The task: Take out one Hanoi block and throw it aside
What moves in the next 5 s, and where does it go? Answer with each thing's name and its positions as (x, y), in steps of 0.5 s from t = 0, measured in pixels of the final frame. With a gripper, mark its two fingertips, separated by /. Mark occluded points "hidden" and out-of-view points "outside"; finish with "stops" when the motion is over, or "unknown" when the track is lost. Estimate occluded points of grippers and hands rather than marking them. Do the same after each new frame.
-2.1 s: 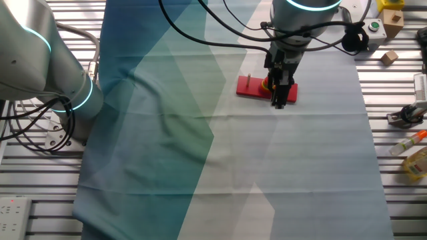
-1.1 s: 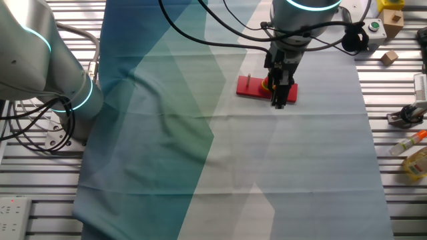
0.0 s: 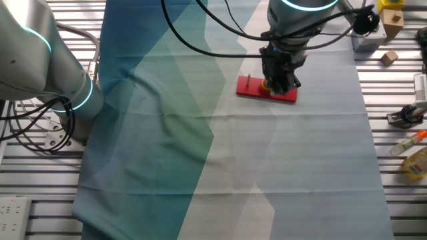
gripper: (269, 82)/(276, 95) (272, 88)/(273, 89) (273, 86)/(273, 86) (274, 81)/(274, 81) (276, 78)/(276, 78) (279, 77)/(279, 77) (278, 74)/(284, 82) (276, 69)/(288, 86) (277, 69)/(288, 85) (279, 67)/(287, 85) (281, 68)/(285, 86)

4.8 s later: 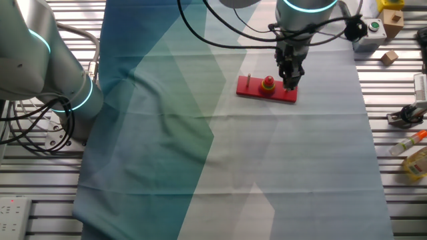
gripper: (281, 67)/(286, 86) (280, 69)/(284, 88) (280, 69)/(284, 88) (280, 69)/(284, 88) (280, 70)/(284, 87) (281, 75)/(283, 83) stops

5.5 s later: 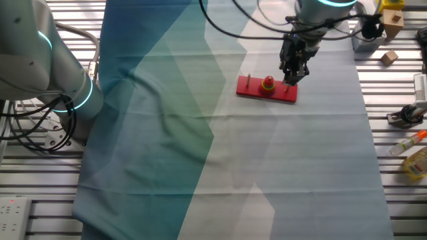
gripper: (284, 69)/(287, 81) (285, 70)/(287, 81) (281, 74)/(283, 86) (280, 74)/(283, 86) (281, 74)/(283, 86) (281, 75)/(283, 85) (281, 77)/(282, 83) (281, 77)/(282, 83) (281, 77)/(283, 84) (279, 71)/(282, 89) (273, 70)/(276, 88)

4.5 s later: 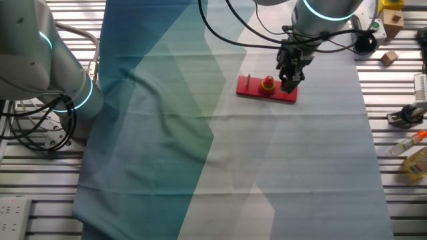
gripper: (280, 72)/(283, 88) (275, 70)/(277, 88) (268, 71)/(271, 89) (266, 75)/(268, 87) (266, 76)/(268, 87) (266, 76)/(268, 87) (266, 79)/(267, 86) (266, 79)/(267, 85) stops

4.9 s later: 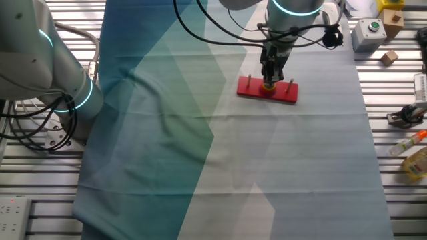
gripper: (266, 76)/(267, 82) (267, 75)/(268, 81) (270, 78)/(271, 83) (273, 87)/(275, 93) (273, 96)/(275, 101) (271, 101)/(273, 106) (270, 104)/(272, 110) stops

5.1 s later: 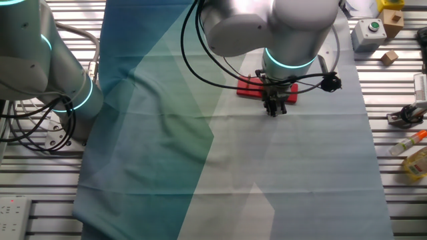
gripper: (269, 106)/(271, 112) (269, 108)/(270, 113) (269, 108)/(270, 113) (268, 108)/(270, 114) (268, 106)/(271, 115) (268, 102)/(272, 114) (269, 94)/(273, 106) (269, 86)/(273, 98) (269, 81)/(271, 88) (273, 77)/(273, 77) (281, 64)/(281, 64)

